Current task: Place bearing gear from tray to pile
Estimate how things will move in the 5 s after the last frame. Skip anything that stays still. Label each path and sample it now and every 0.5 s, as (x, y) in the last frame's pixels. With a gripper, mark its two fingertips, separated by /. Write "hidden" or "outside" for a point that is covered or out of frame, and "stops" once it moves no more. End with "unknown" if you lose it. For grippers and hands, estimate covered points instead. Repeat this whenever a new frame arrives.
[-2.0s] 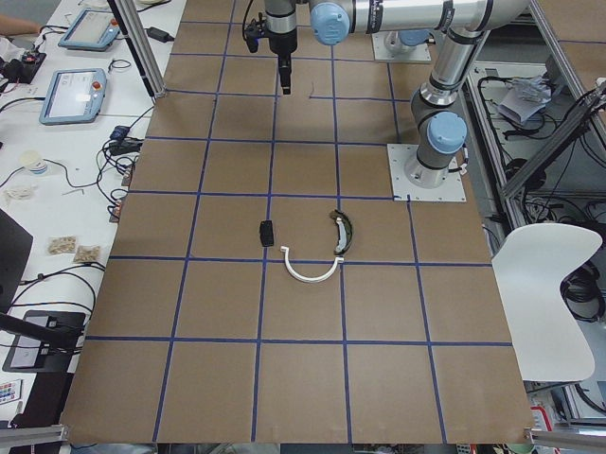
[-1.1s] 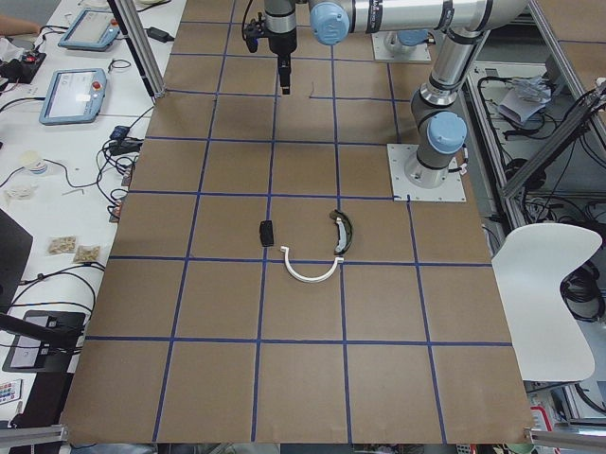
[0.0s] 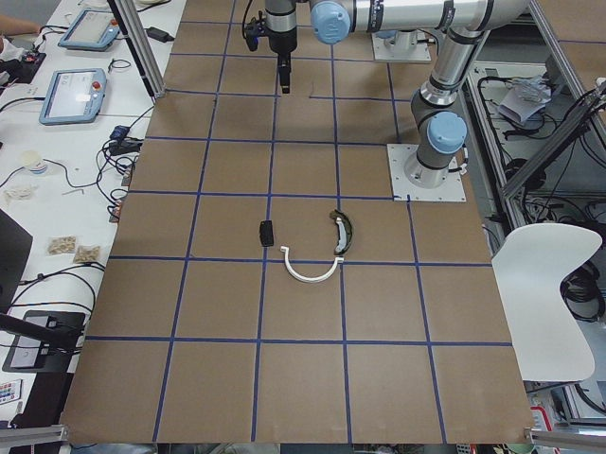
robot's right gripper: outside outside outside outside outside outside outside outside outside (280, 1)/outside (281, 33)/(278, 30)

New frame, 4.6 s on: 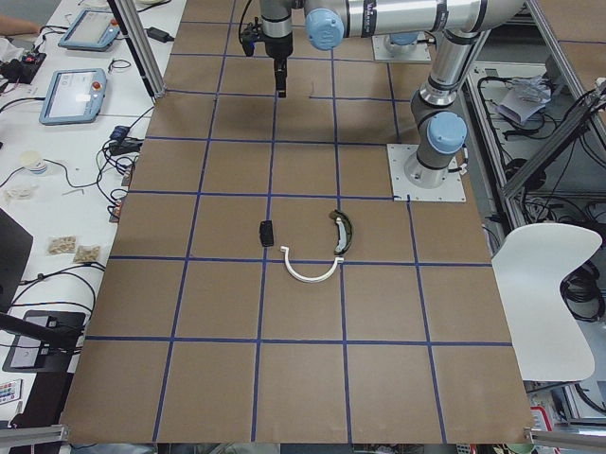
robot's left gripper: (283, 98)/(283, 79) (282, 98)/(282, 79) (282, 100)/(282, 81) (281, 104)/(281, 85) (279, 111)/(280, 92) (271, 101)/(274, 84) (273, 97)/(277, 81) (274, 101)/(278, 86) (274, 103)/(278, 90) (275, 104)/(278, 93) (273, 98)/(275, 94)
robot's right gripper: (279, 10)/(275, 8) (281, 43)/(279, 40) (283, 80)/(281, 76) (281, 92)/(279, 86) (274, 51)/(268, 38) outside outside outside outside outside outside

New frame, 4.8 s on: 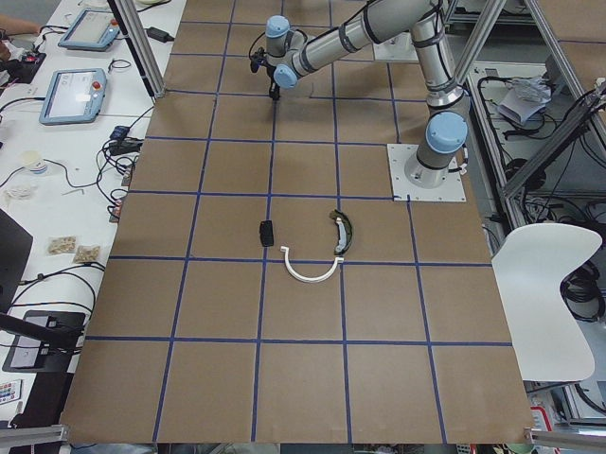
robot's left gripper: (275, 101)/(277, 96) (265, 96)/(266, 92) (251, 119)/(252, 114) (264, 174)/(264, 169) (285, 213)/(286, 207) (302, 241)/(303, 235) (304, 232)/(304, 226) (302, 233)/(302, 226) (288, 234)/(291, 214) (268, 184)/(274, 162) (265, 137)/(272, 119)
robot's right gripper: outside outside outside outside outside outside (272, 56)/(272, 52) (272, 78)/(272, 74) (265, 56)/(264, 44) (272, 4)/outside outside

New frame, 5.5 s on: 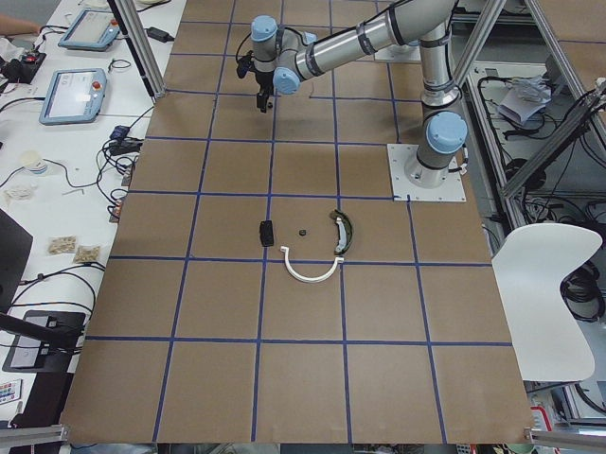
robot's left gripper: (264, 113)/(271, 97) (266, 111)/(272, 95) (265, 115)/(272, 99) (266, 114)/(271, 104) (266, 110)/(268, 106) (260, 118)/(261, 113) (262, 154)/(262, 149) (275, 186)/(276, 181) (287, 217)/(289, 211) (295, 225)/(296, 219) (298, 223)/(299, 217)

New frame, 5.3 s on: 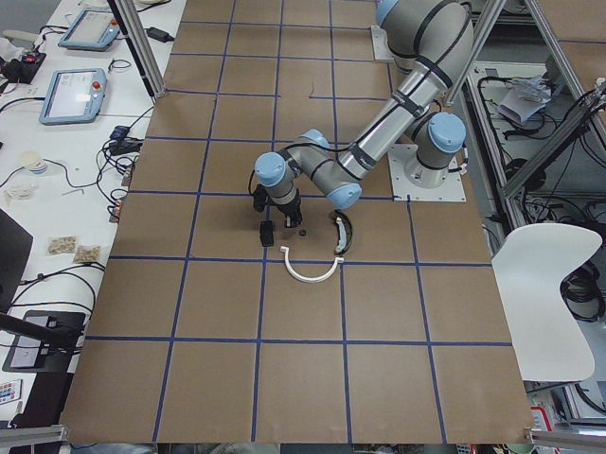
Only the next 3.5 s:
robot's left gripper: (298, 223)/(299, 217) (298, 224)/(299, 217) (299, 226)/(300, 216) (294, 224)/(296, 200) (267, 167)/(272, 145) (271, 101)/(274, 81) (284, 81)/(286, 62) (294, 88)/(297, 69)

